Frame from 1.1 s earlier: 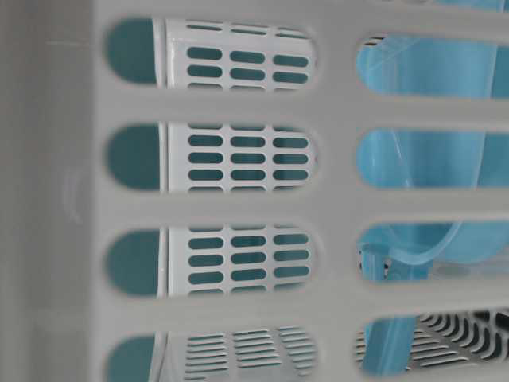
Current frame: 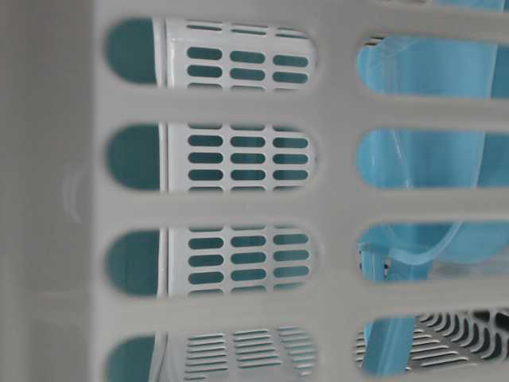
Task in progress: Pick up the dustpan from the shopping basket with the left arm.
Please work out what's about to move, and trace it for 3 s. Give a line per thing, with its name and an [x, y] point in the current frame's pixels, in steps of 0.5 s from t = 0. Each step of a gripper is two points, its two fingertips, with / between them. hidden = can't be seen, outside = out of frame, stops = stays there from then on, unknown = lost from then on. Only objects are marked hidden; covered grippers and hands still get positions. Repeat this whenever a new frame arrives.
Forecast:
blue plastic dustpan: [436, 163] [436, 163] [434, 163] [298, 156] [161, 150] hidden hidden
black robot gripper: outside [223, 268]/[231, 291] [376, 280]/[421, 322] [296, 274]/[322, 304] [217, 267]/[223, 286] outside outside

